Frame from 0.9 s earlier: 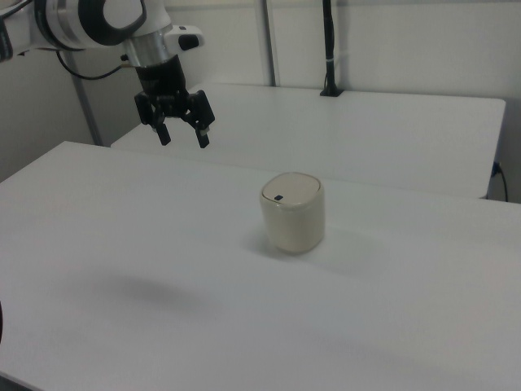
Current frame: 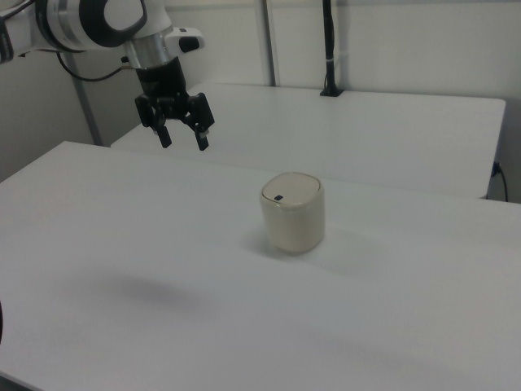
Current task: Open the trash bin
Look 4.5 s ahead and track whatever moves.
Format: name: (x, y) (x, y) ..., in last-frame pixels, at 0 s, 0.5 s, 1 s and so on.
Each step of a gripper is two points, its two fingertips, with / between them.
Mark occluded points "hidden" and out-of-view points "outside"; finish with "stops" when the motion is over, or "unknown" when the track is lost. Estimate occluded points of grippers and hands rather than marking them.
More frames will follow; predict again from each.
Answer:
cream trash bin lid: (291, 188) (291, 188) (291, 188) (291, 188) (291, 188) (292, 186) (294, 182) (297, 174) (300, 160) (300, 160)
gripper: (204, 149)/(170, 147) (190, 155)/(185, 155) (199, 156)/(198, 156) (255, 168)/(254, 168) (277, 181)/(277, 181) (283, 193)/(283, 193) (284, 196)/(283, 196) (259, 168)/(259, 168) (192, 154)/(192, 154) (179, 154)/(173, 153)

